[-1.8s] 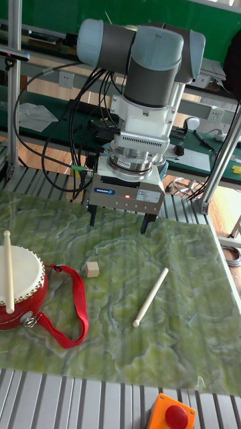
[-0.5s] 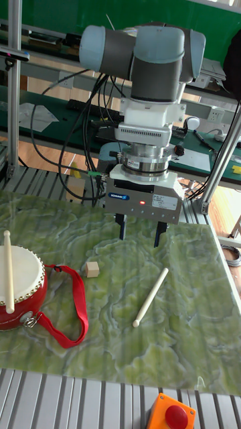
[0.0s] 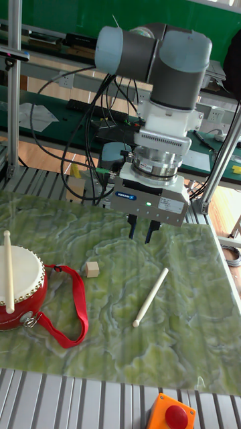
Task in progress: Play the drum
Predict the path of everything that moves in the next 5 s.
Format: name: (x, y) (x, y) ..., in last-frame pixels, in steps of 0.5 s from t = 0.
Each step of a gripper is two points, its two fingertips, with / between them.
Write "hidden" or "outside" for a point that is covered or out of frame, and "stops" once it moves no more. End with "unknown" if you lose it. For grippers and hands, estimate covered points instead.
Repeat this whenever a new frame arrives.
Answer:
black two-finger gripper: (131, 238)/(147, 243) (144, 241)/(151, 244) (148, 241)/(153, 244) (149, 241)/(154, 243) (150, 241)/(155, 243) (152, 241)/(157, 243) (154, 242)/(159, 244) (175, 235)/(180, 237) (183, 236)/(188, 238) (184, 239)/(189, 241) (173, 242)/(178, 244)

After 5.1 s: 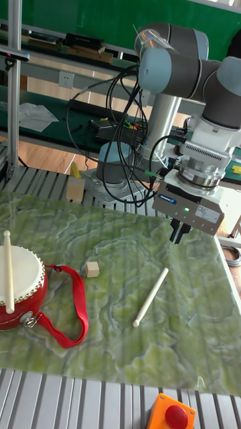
black two-finger gripper: (171, 242)/(176, 244) (171, 243)/(176, 245) (169, 252)/(174, 254) (164, 271)/(170, 273) (160, 288)/(166, 290) (159, 287)/(164, 289) (159, 287)/(164, 289) (159, 291)/(164, 293) (154, 306)/(159, 308) (153, 299)/(158, 301) (153, 297)/(158, 299)

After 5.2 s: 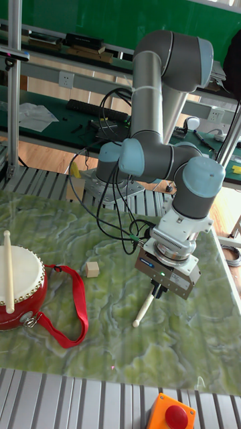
wooden drumstick: (151, 297) (151, 297) (150, 297) (142, 291) (139, 290) (141, 292) (143, 293) stops
black two-finger gripper: (153, 296)/(157, 299) (149, 297)/(154, 300) (148, 300)/(154, 302) (151, 294)/(156, 296) (144, 294)/(149, 297) (138, 292)/(149, 297) (132, 289)/(148, 297) (133, 288)/(150, 297) (136, 287)/(152, 295) (139, 286)/(154, 294) (140, 289)/(150, 294)

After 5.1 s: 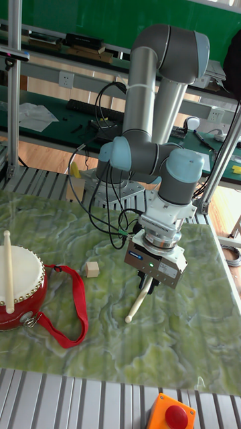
wooden drumstick: (143, 294) (144, 294) (144, 294) (144, 294) (143, 293) (140, 288) (137, 283) (133, 273) (128, 263) (125, 261) (124, 261)
black two-finger gripper: (140, 289)/(149, 294) (140, 291)/(149, 296) (140, 293)/(149, 298) (140, 292)/(149, 297) (139, 291)/(147, 295) (137, 286)/(145, 290) (135, 280)/(143, 284) (130, 269)/(138, 273) (124, 259)/(133, 262) (121, 257)/(130, 260) (120, 257)/(129, 259)

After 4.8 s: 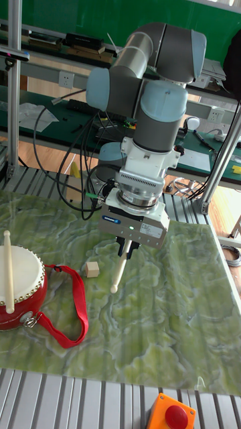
wooden drumstick: (123, 260) (125, 261) (126, 263) (127, 263) (142, 264) (137, 262) (116, 256) (82, 247) (48, 238) (59, 240) (63, 244)
black two-finger gripper: (120, 256)/(128, 259) (121, 258)/(130, 260) (122, 259)/(131, 261) (123, 260)/(132, 262) (137, 261)/(147, 262) (131, 259)/(141, 259) (109, 253)/(119, 252) (76, 245)/(85, 244) (42, 237)/(51, 235) (53, 239)/(62, 237) (57, 241)/(67, 240)

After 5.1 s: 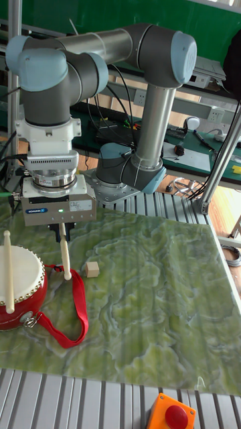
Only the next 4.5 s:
wooden drumstick: (64, 244) (42, 245) (22, 249) (12, 256) (12, 261) (18, 265) (24, 270) (27, 272) (26, 270) (24, 268)
black two-finger gripper: (58, 242)/(68, 241) (36, 242)/(46, 241) (16, 246)/(26, 245) (5, 253)/(16, 253) (6, 258)/(17, 258) (12, 262)/(23, 262) (18, 267)/(29, 267) (21, 269)/(32, 268) (20, 267)/(31, 267) (18, 265)/(29, 265)

